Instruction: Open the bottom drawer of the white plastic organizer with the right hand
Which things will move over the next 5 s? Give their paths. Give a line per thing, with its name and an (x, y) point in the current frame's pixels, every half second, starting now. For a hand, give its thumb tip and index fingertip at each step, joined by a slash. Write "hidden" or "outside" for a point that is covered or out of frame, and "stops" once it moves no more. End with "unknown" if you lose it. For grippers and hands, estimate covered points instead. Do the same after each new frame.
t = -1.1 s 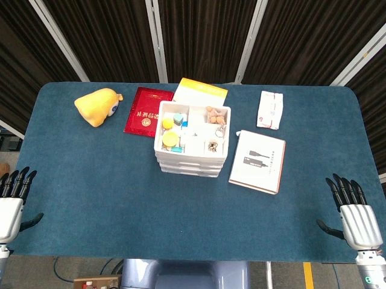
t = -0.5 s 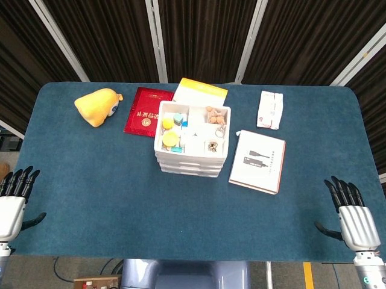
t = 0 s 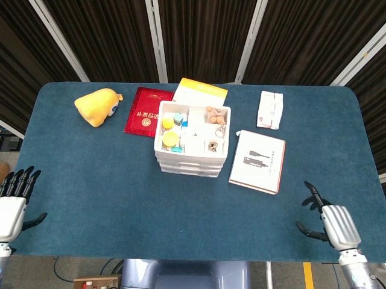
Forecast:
clear plastic drawer: (191, 158) (191, 158) (191, 158) (191, 158) (191, 158) (191, 158) (191, 157) (190, 158) (187, 162) (187, 165) (186, 166)
left robot hand: (47, 213)/(41, 170) (46, 213)/(39, 170) (45, 212)/(37, 168) (44, 210)/(34, 167) stops
right robot hand: (296, 222)/(305, 182) (249, 229)/(242, 193) (216, 224)/(212, 190) (202, 216)/(198, 183) (198, 211)/(192, 177) (194, 210)/(186, 174) (189, 208)/(182, 173) (188, 205)/(181, 172) (186, 210)/(177, 177) (187, 223)/(179, 185) (192, 224)/(182, 184)

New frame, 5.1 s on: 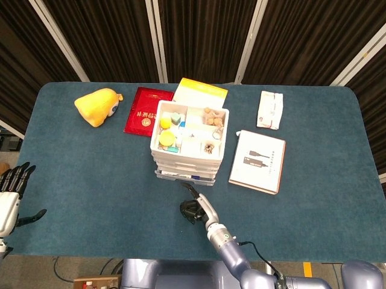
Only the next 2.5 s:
clear plastic drawer: (186, 166) (186, 164) (186, 164) (186, 164) (183, 178) (182, 187)
white marker with blue cap: (180, 175) (181, 172) hidden hidden (180, 176) (177, 191)
right robot hand: (194, 223)/(182, 184) (198, 208)/(190, 181) (193, 208)/(187, 176) (197, 204)/(192, 175) (195, 213)/(186, 195) (188, 221)/(188, 193)

